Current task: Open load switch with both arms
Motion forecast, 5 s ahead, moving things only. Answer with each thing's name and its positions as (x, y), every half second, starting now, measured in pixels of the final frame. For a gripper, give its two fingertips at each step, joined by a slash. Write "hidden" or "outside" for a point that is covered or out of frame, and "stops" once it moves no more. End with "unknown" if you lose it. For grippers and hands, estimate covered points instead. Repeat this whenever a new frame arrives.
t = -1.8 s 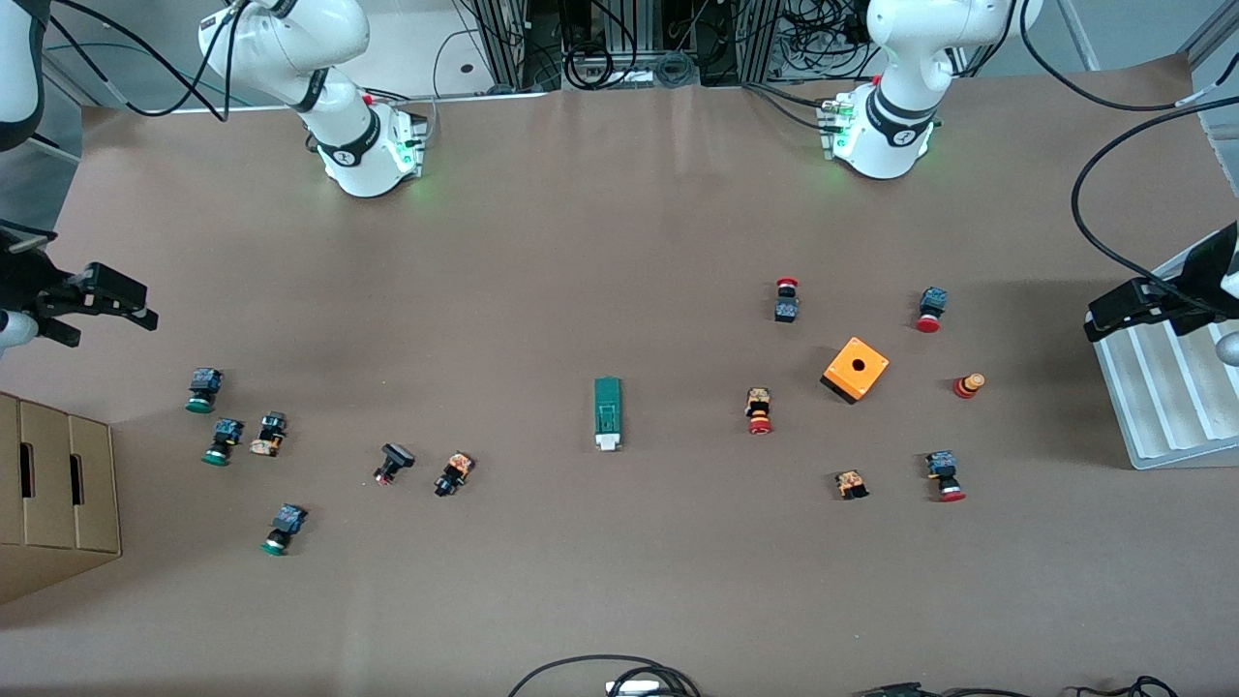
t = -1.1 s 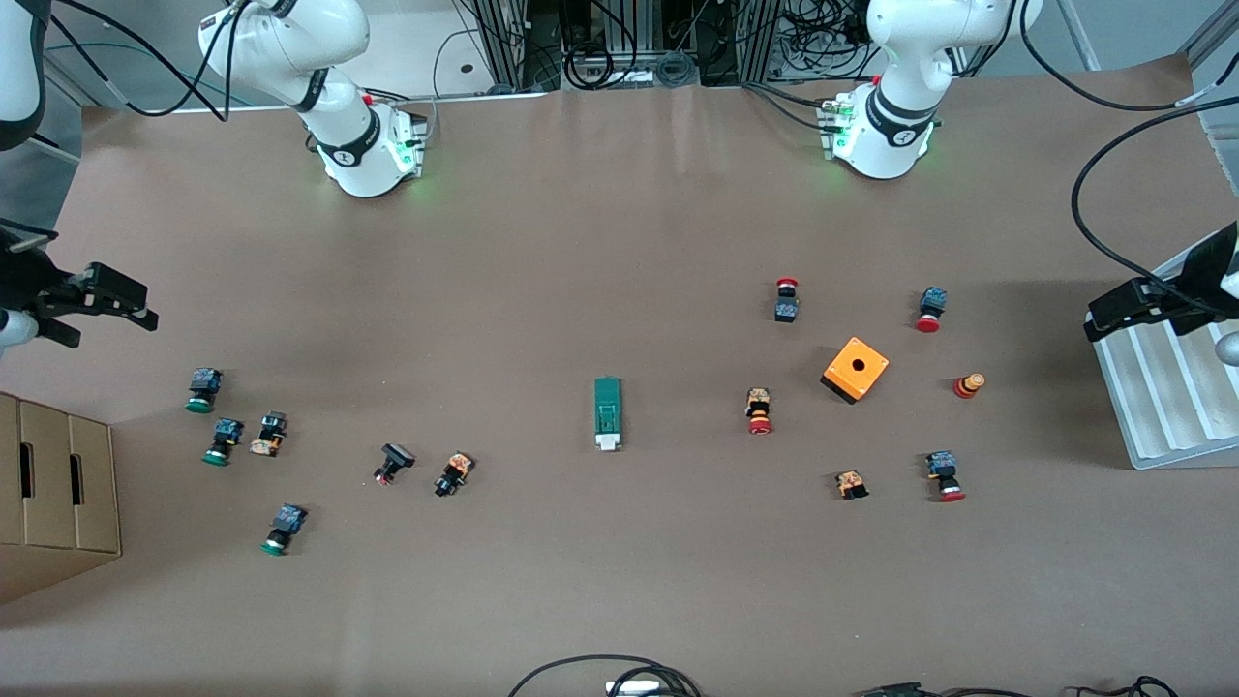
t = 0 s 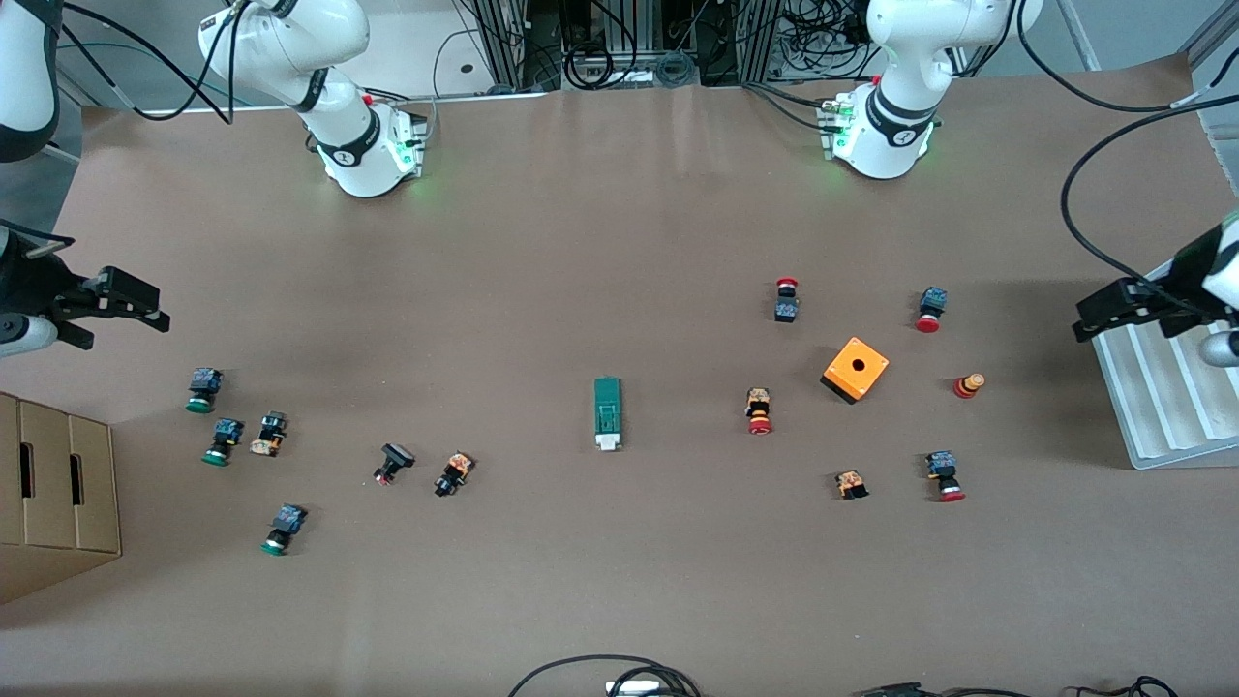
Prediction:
robot's left gripper: (1081, 334)/(1159, 329) (982, 335)/(1060, 342) (988, 347)/(1064, 352) (956, 359)/(1028, 368) (903, 386)/(972, 399) (840, 405)/(908, 421) (790, 396)/(857, 408) (738, 401)/(806, 405) (696, 399)/(762, 399) (655, 387)/(720, 381) (614, 382)/(675, 370)
robot's right gripper: (96, 342)/(166, 326) (97, 342)/(167, 326) (98, 343)/(168, 326) (99, 343)/(169, 326) (100, 343)/(170, 327) (101, 344)/(171, 327) (103, 345)/(172, 328) (101, 349)/(172, 332) (112, 362)/(181, 346) (163, 393)/(224, 381) (236, 389)/(291, 403)

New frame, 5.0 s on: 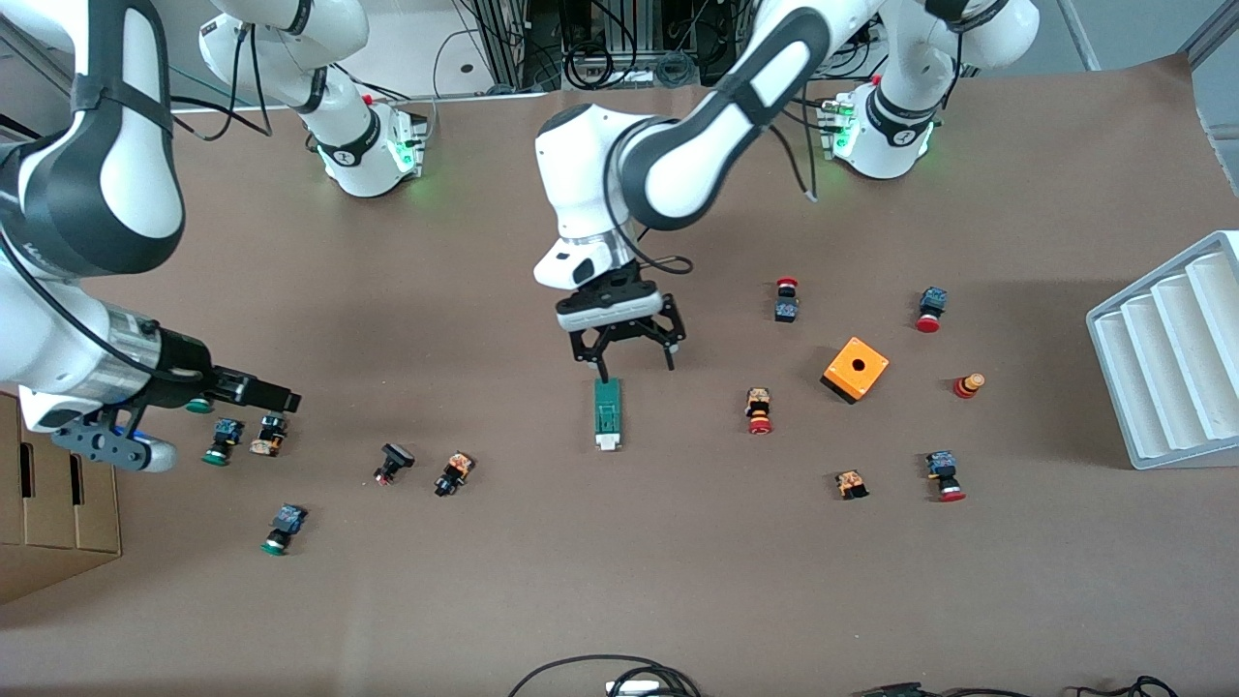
robot's left gripper: (611, 383)/(671, 370) (584, 384)/(641, 372) (559, 380)/(614, 371) (570, 392)/(623, 383) (581, 400)/(631, 392) stops
robot's right gripper: (241, 388)/(295, 404) (298, 375)/(342, 415) (350, 354)/(385, 406) (406, 352)/(419, 415) (484, 385)/(481, 449) (567, 407)/(555, 465) (593, 419)/(576, 472) (603, 434)/(584, 485) (615, 431)/(597, 480) (626, 425)/(611, 467) (625, 426)/(611, 464)

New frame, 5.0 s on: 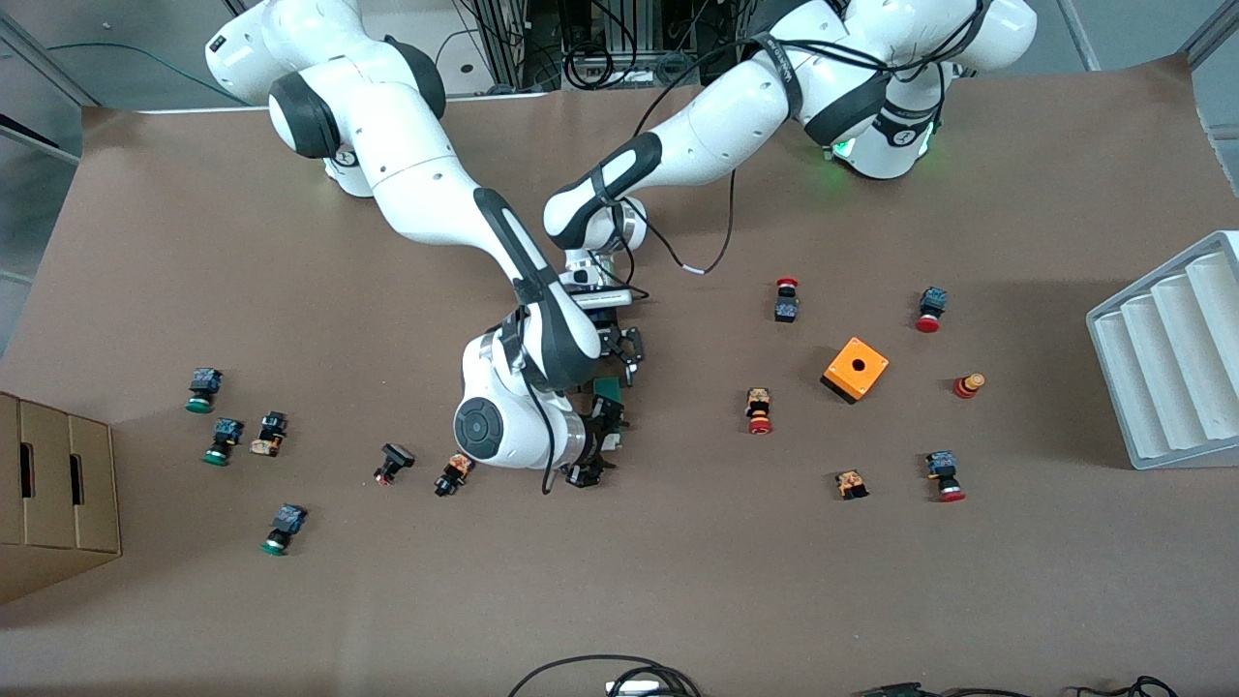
robot's right gripper: (625, 426)/(611, 464) (624, 429)/(614, 459) (624, 430)/(615, 454) (623, 433)/(616, 454) (623, 432)/(616, 453) (623, 430)/(616, 451) (621, 427)/(615, 448) (619, 422)/(614, 441) (619, 416)/(615, 432) (617, 411)/(613, 426) (615, 404)/(612, 419)

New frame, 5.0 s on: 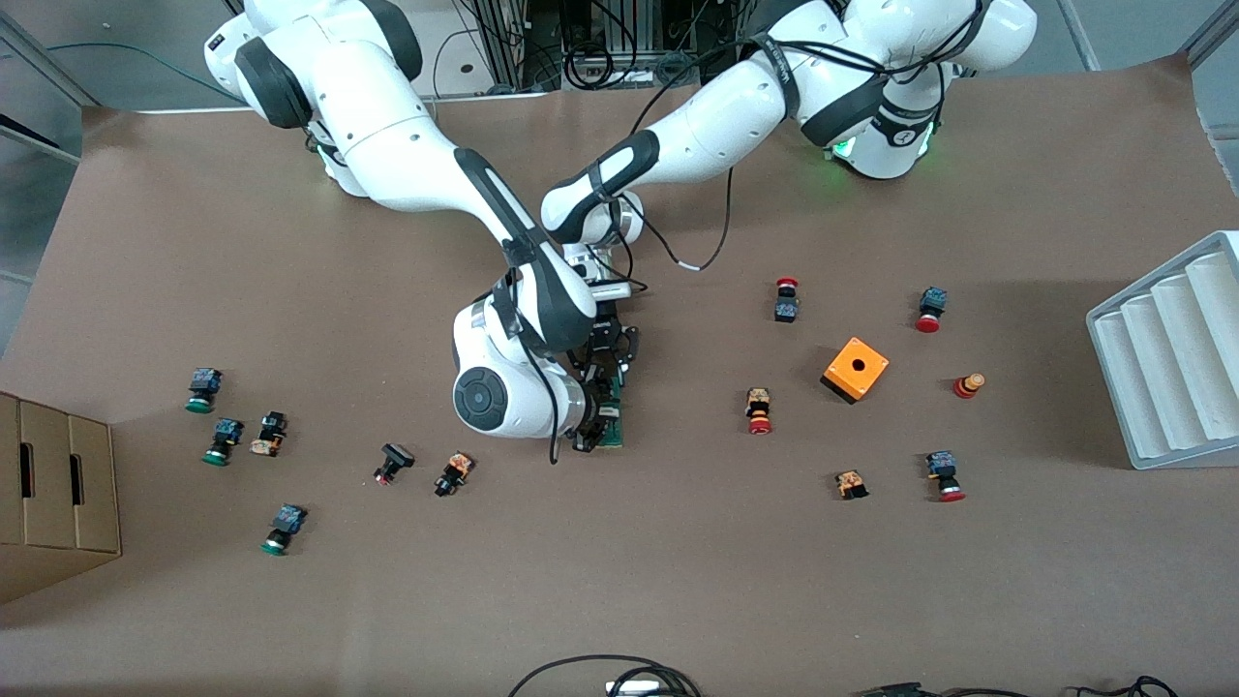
robot's left gripper: (595, 393)/(621, 389) (595, 393)/(621, 389) (595, 393)/(621, 389) (595, 393)/(621, 389) (595, 393)/(621, 389) (595, 393)/(621, 389) (595, 393)/(621, 389) (583, 389)/(630, 382) (579, 388)/(628, 379) (565, 375)/(616, 364) (558, 364)/(610, 353)
robot's right gripper: (615, 403)/(612, 419) (612, 394)/(610, 408) (611, 386)/(610, 400) (611, 382)/(610, 394) (611, 384)/(610, 394) (610, 386)/(609, 395) (587, 389)/(584, 426) (506, 372)/(526, 427) (326, 349)/(375, 380) (115, 317)/(183, 314) (8, 291)/(82, 277)

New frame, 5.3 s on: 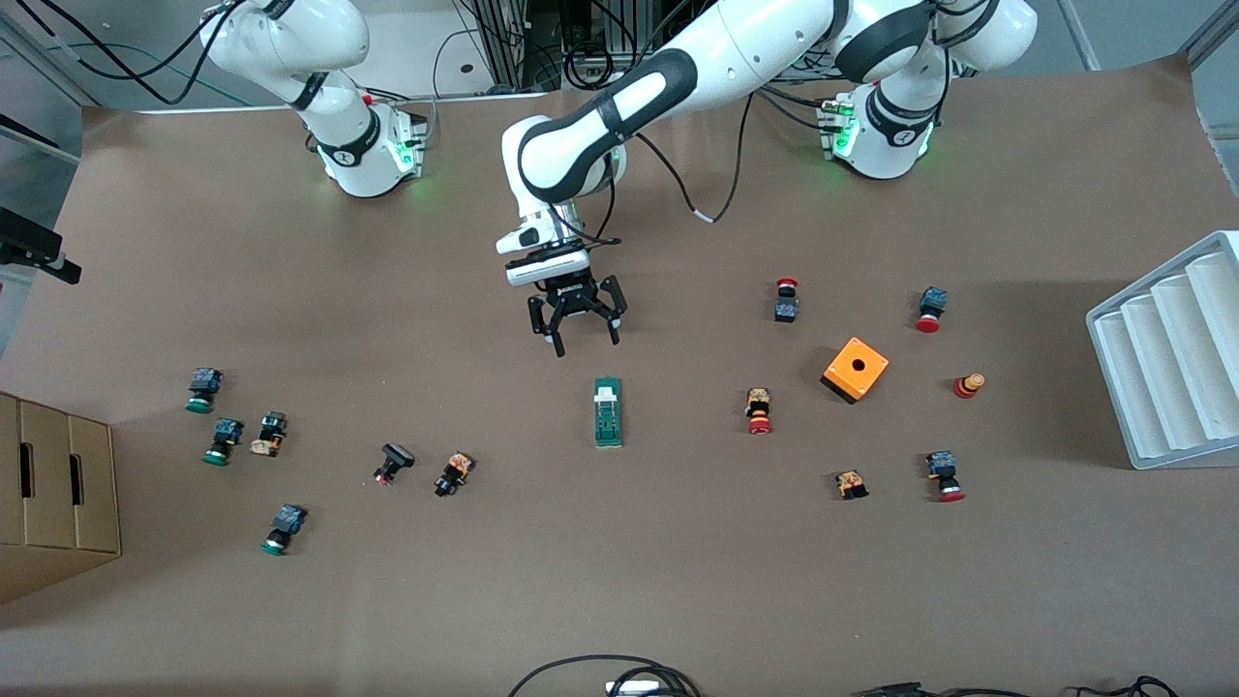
robot's left gripper: (565, 358)/(615, 346) (571, 365)/(623, 354) (588, 366)/(642, 359) (612, 371)/(669, 371) (647, 380)/(707, 387) (693, 400)/(760, 409) (762, 425)/(835, 428) (854, 440)/(926, 432) (954, 421)/(1024, 411) (1041, 386)/(1116, 378) (1090, 350)/(1168, 340)

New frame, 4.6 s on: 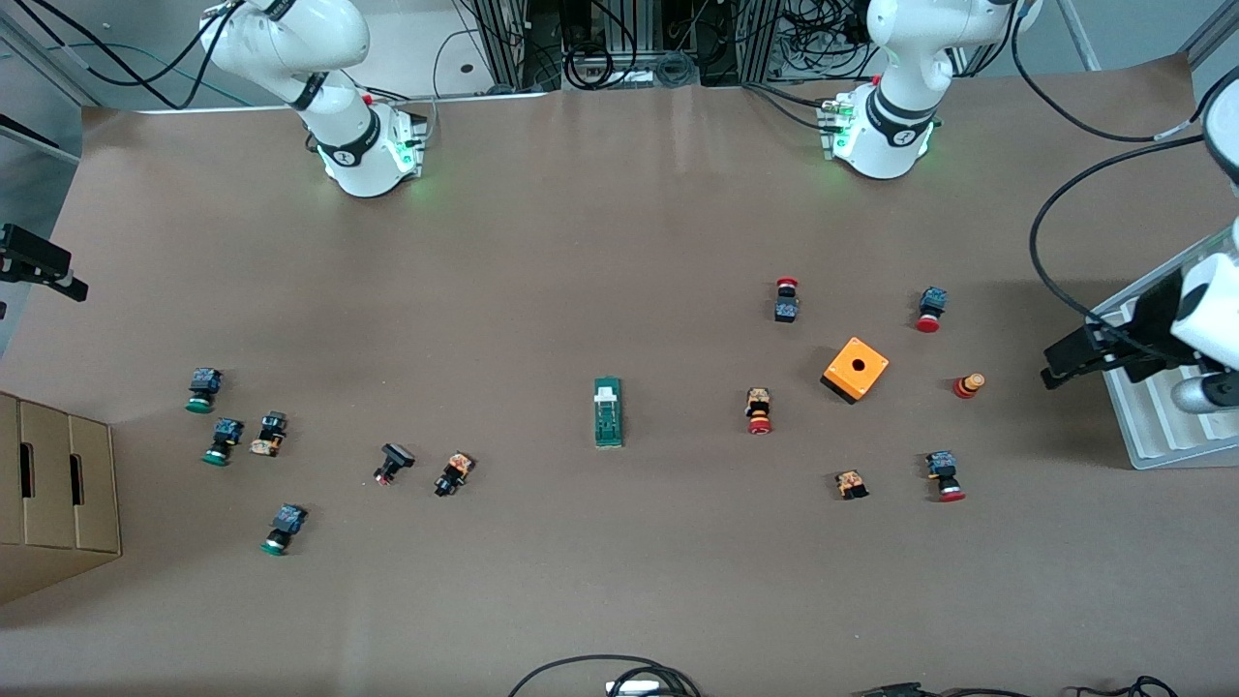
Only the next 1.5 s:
robot's left gripper: (1050, 382)/(1125, 374) (1093, 343)/(1172, 334) (1103, 314)/(1183, 305) (1099, 327)/(1173, 315)

